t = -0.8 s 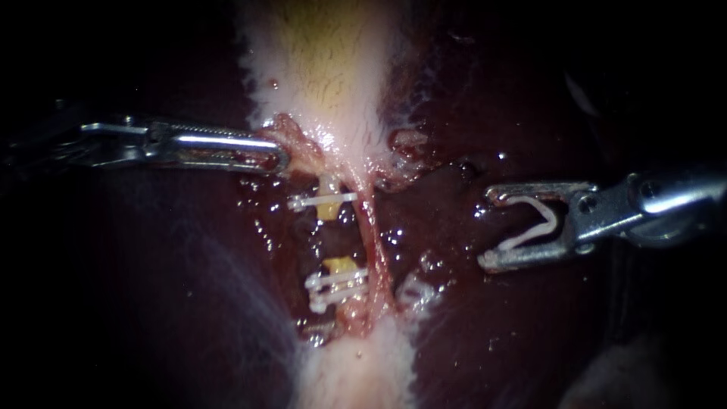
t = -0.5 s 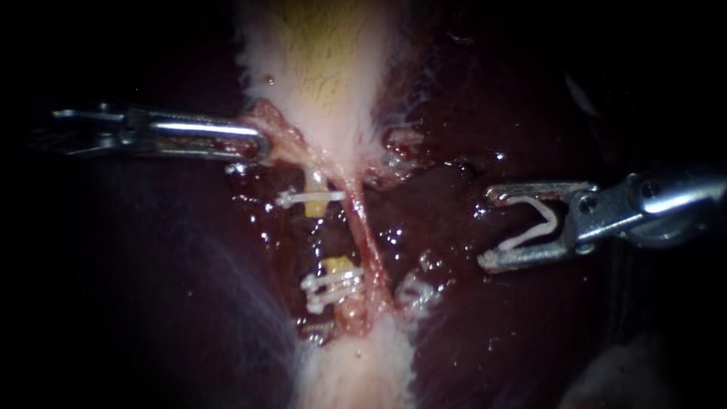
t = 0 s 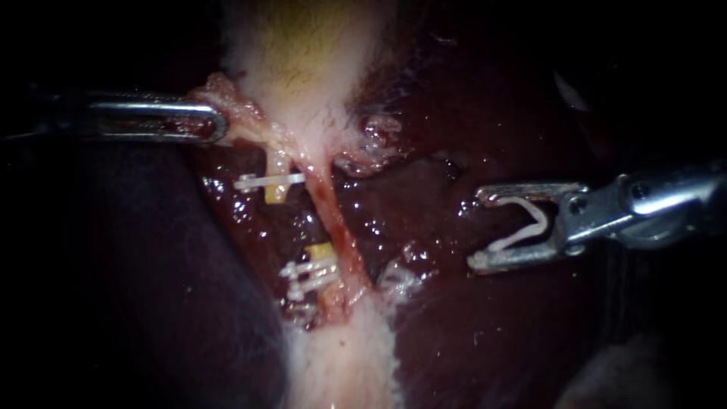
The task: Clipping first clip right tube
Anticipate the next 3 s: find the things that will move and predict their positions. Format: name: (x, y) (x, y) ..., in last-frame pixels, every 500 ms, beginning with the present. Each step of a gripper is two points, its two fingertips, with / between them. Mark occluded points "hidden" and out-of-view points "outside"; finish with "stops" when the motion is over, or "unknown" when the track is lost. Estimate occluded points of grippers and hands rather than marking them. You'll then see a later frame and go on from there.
white surgical clip: (519, 223) (426, 228) (392, 255) (358, 281) (338, 309) (338, 328) (335, 327)
left gripper: (226, 119)/(223, 133) (231, 125)/(227, 139) (231, 128)/(228, 141) (232, 131)/(229, 144) stops
right gripper: (476, 194)/(469, 264) (394, 202)/(377, 267) (358, 234)/(345, 295) (323, 266)/(313, 323) (301, 298)/(296, 353) (301, 321)/(297, 369) (300, 326)/(295, 364)

